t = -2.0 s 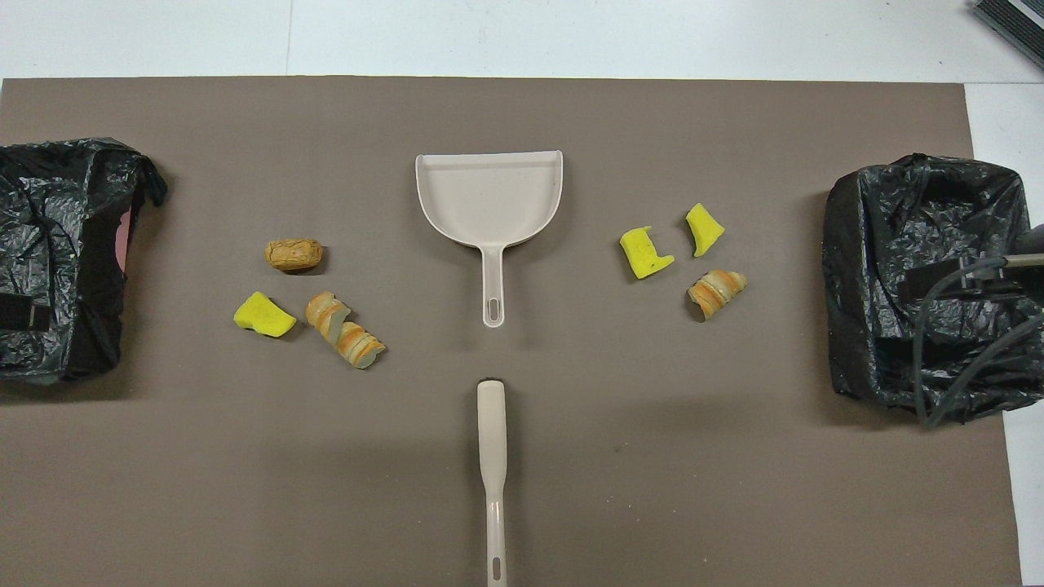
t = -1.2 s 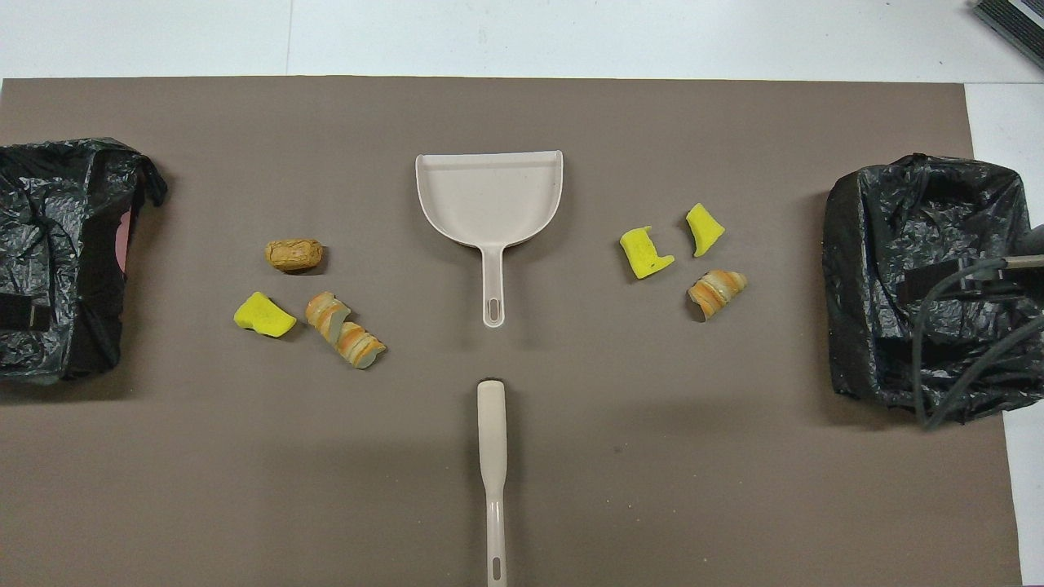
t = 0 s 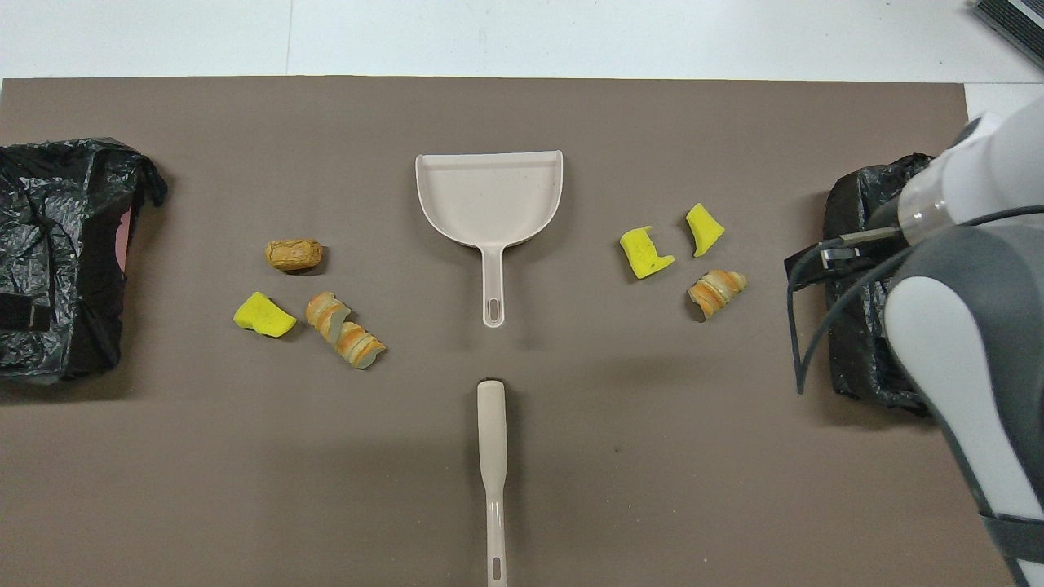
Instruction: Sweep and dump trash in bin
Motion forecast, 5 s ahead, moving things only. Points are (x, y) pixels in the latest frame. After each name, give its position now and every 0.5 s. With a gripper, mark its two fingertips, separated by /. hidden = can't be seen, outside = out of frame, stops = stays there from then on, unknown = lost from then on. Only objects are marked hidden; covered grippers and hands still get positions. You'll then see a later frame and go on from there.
beige dustpan: (489, 222) (489, 222) (489, 222) (489, 222) (489, 222) (489, 223) (496, 225) (531, 199) (578, 204) (594, 241) (608, 265)
robot's left gripper: (37, 318)/outside (37, 318)/outside (37, 318)/outside (37, 318)/outside (37, 318)/outside (37, 318)/outside (41, 319)/outside (90, 338)/outside (283, 397)/(192, 395) (441, 449)/(364, 451) (519, 486)/(456, 490)
robot's right gripper: (869, 269)/(791, 279) (742, 227)/(670, 232) (624, 226)/(558, 224) (538, 249)/(479, 250) (507, 263)/(466, 268) (507, 278)/(483, 281) (516, 283)/(496, 286) (583, 248)/(563, 259) (665, 230)/(654, 249) (674, 238)/(671, 259) (693, 246)/(695, 267)

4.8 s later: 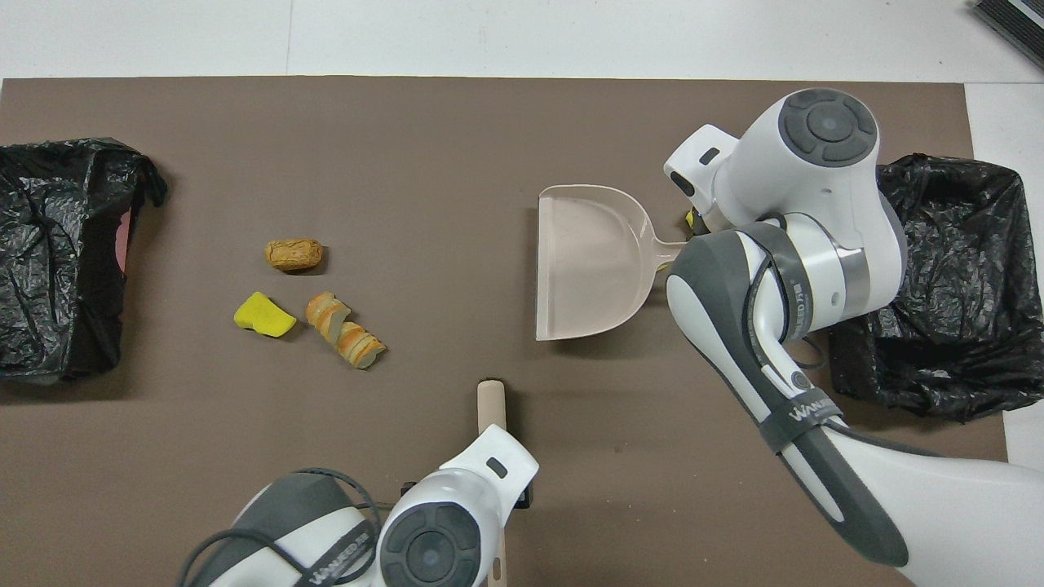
beige dustpan: (608, 261) (608, 275) (607, 277) (602, 279) (582, 288) (562, 296) (546, 303) stops
beige hand brush: (493, 481) (493, 481) (491, 480) (471, 469) (363, 424) (256, 380) (182, 349) (263, 373) (373, 379) (431, 353) (421, 348)
yellow and green sponge piece: (264, 315) (264, 315) (264, 315) (264, 315) (264, 315) (264, 315) (266, 315) (307, 312) (404, 300) (467, 285) (474, 289)
striped croissant piece: (328, 315) (328, 315) (328, 315) (328, 315) (328, 315) (328, 315) (328, 315) (357, 309) (444, 288) (517, 275) (527, 277)
striped croissant piece: (360, 344) (360, 344) (360, 344) (360, 344) (360, 344) (360, 344) (360, 344) (371, 347) (409, 350) (449, 338) (448, 338)
robot's left gripper: (505, 482)/(438, 485) (529, 513)/(467, 516) (517, 524)/(489, 526) (490, 513)/(472, 515) (361, 446)/(341, 448) (193, 390)/(173, 391) (185, 403)/(166, 404) (272, 417)/(254, 419) (387, 419)/(370, 422) (450, 394)/(433, 397) (452, 381)/(435, 385)
robot's right gripper: (695, 240)/(696, 261) (691, 251)/(693, 272) (688, 253)/(690, 274) (685, 254)/(687, 275) (633, 275)/(636, 295) (622, 278)/(624, 298) stops

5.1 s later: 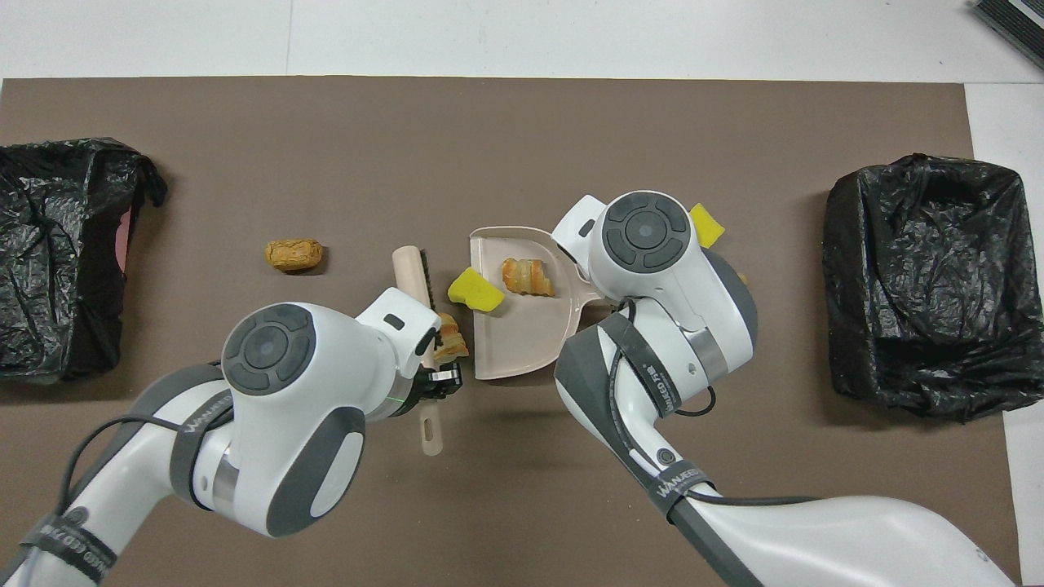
beige hand brush: (419, 347) (423, 403) (451, 406) (442, 377) (352, 329) (234, 278) (237, 281) (313, 328) (401, 356) (462, 362) (472, 363)
brown bread nugget: (294, 254) (294, 254) (294, 254) (294, 254) (294, 254) (294, 254) (296, 254) (351, 269) (437, 288) (496, 287) (504, 288)
yellow and green sponge piece: (475, 290) (475, 290) (478, 288) (480, 286) (481, 285) (481, 285) (481, 285) (481, 285) (484, 285) (551, 308) (552, 308)
striped croissant piece: (447, 338) (447, 338) (454, 332) (454, 330) (449, 332) (447, 333) (447, 333) (447, 333) (449, 334) (519, 342) (526, 339)
robot's left gripper: (441, 388)/(423, 392) (426, 458)/(409, 464) (469, 441)/(452, 444) (475, 428)/(458, 427) (384, 383)/(366, 386) (211, 325)/(191, 327) (235, 325)/(218, 324) (320, 370)/(303, 370) (411, 398)/(395, 398) (475, 405)/(459, 406) (487, 405)/(471, 407)

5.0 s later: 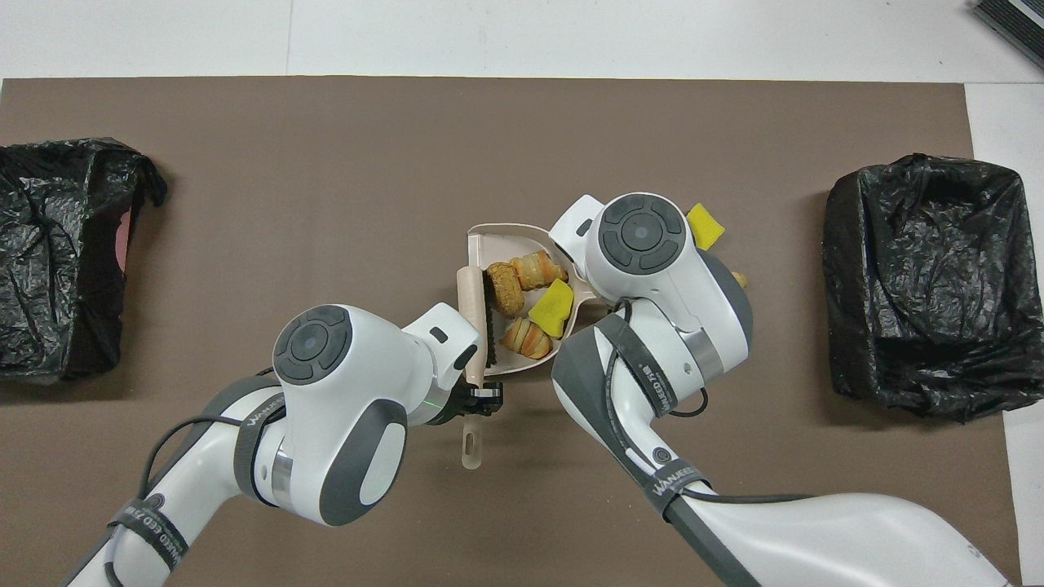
beige dustpan: (540, 298) (555, 278) (570, 258) (665, 225) (800, 238) (956, 269) (1017, 260) (1031, 264) (1035, 264) (1034, 261) (1027, 258)
beige hand brush: (473, 364) (420, 339) (367, 315) (312, 308) (417, 388) (488, 465) (498, 484) stops
brown bread nugget: (504, 289) (515, 267) (526, 245) (616, 216) (746, 228) (908, 259) (964, 253) (923, 267) (900, 276) (890, 277) (889, 277)
yellow and green sponge piece: (551, 308) (568, 290) (584, 272) (683, 243) (814, 256) (980, 284) (1029, 280) (997, 277) (981, 282) (1005, 281) (946, 278)
striped croissant piece: (537, 271) (552, 251) (568, 232) (662, 199) (793, 210) (955, 236) (1011, 232) (966, 234) (933, 239) (908, 238) (900, 236)
striped croissant piece: (525, 339) (539, 320) (553, 302) (647, 277) (778, 290) (941, 321) (995, 313) (959, 313) (907, 353) (897, 362) (897, 362)
robot's left gripper: (487, 405)/(471, 407) (459, 400)/(442, 402) (384, 364)/(365, 366) (329, 356)/(308, 359) (428, 426)/(408, 429) (511, 506)/(493, 510) (520, 533)/(503, 535) (518, 528)/(501, 531) (529, 518)/(487, 525) (516, 469)/(454, 485) (427, 380)/(363, 399)
robot's right gripper: (614, 276)/(615, 297) (622, 267)/(623, 288) (652, 244)/(652, 265) (761, 210)/(761, 232) (901, 218)/(903, 242) outside outside outside outside outside outside

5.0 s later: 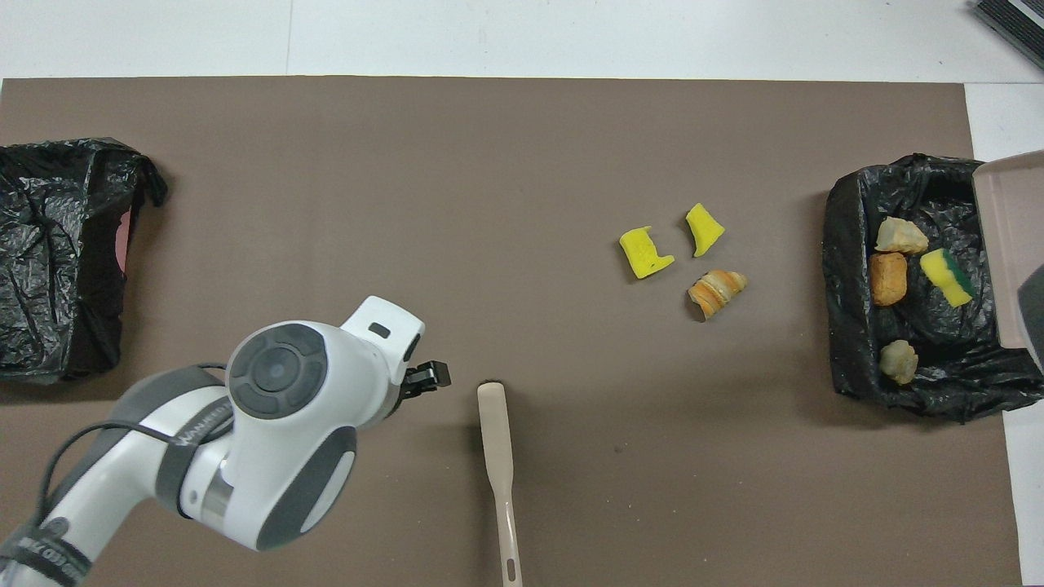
beige dustpan: (1028, 258) (1006, 265) (918, 233) (828, 199) (681, 209) (550, 232) (514, 225) stops
yellow and green sponge piece: (946, 277) (941, 313) hidden hidden (941, 315) stops
robot's left gripper: (430, 381)/(366, 400) (298, 348)/(229, 361) (190, 331)/(112, 336) (129, 303)/(39, 309) (117, 282)/(28, 290) (122, 288)/(34, 296) (122, 289)/(35, 297) (122, 279)/(35, 286) (168, 218)/(86, 223) (324, 200)/(250, 207) (458, 224)/(393, 232)
robot's right gripper: outside outside outside (964, 238)/(945, 258) (737, 282)/(715, 289) (579, 294)/(557, 295) (532, 277)/(504, 278) (525, 300)/(463, 303) (536, 397)/(468, 403) (545, 492)/(480, 504) (540, 534)/(480, 545)

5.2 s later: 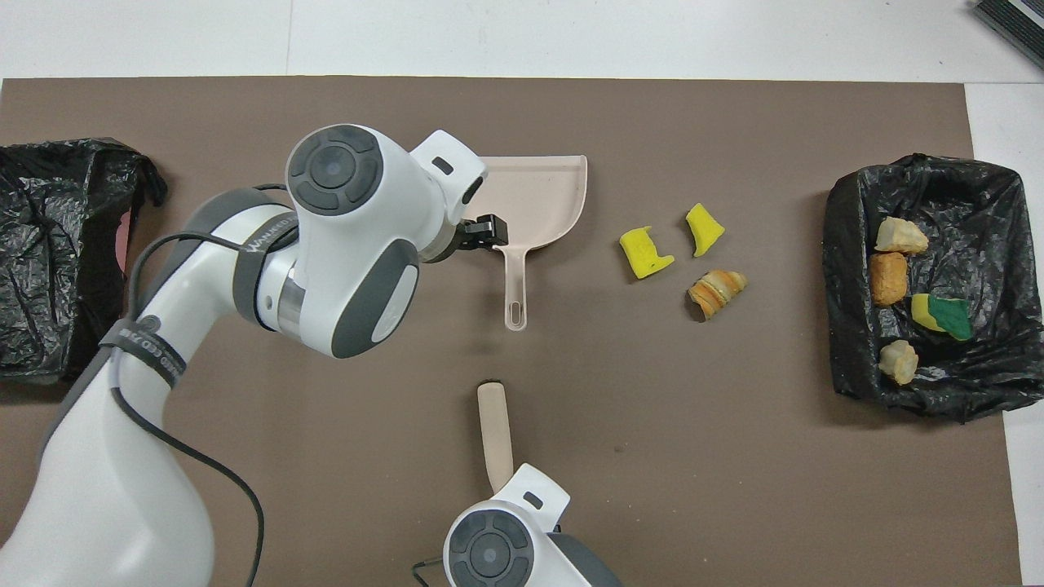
beige dustpan: (514, 225) (514, 225) (513, 225) (496, 209) (469, 202) (453, 239) (466, 282) (483, 303) (489, 312) stops
beige hand brush: (499, 481) (503, 481) (547, 477) (648, 413) (741, 324) (769, 283) (742, 280) (687, 286) (661, 294) (662, 301) (662, 308)
L-shaped yellow sponge piece: (644, 253) (644, 253) (644, 253) (644, 253) (644, 253) (644, 253) (644, 253) (627, 261) (591, 279) (550, 299) (509, 319)
small yellow sponge wedge: (705, 228) (705, 228) (705, 228) (705, 228) (705, 228) (705, 228) (689, 226) (645, 229) (621, 234) (621, 239) (620, 243)
striped croissant piece: (716, 293) (716, 293) (716, 293) (716, 293) (716, 293) (716, 293) (700, 296) (667, 305) (649, 313) (644, 320) (638, 326)
robot's left gripper: (489, 242)/(425, 249) (533, 279)/(473, 283) (529, 277)/(481, 280) (500, 270)/(480, 269) (427, 266)/(408, 255) (372, 280)/(361, 262) (384, 317)/(377, 297) (407, 337)/(401, 318) (416, 353)/(409, 334) stops
robot's right gripper: (532, 537)/(486, 544) (520, 536)/(503, 539) (564, 540)/(546, 541) (663, 471)/(644, 472) (771, 375)/(752, 378) (804, 326)/(786, 330) (765, 330)/(748, 333) (703, 336)/(686, 338) (649, 351)/(633, 353) (571, 381)/(555, 385) (659, 367)/(642, 369)

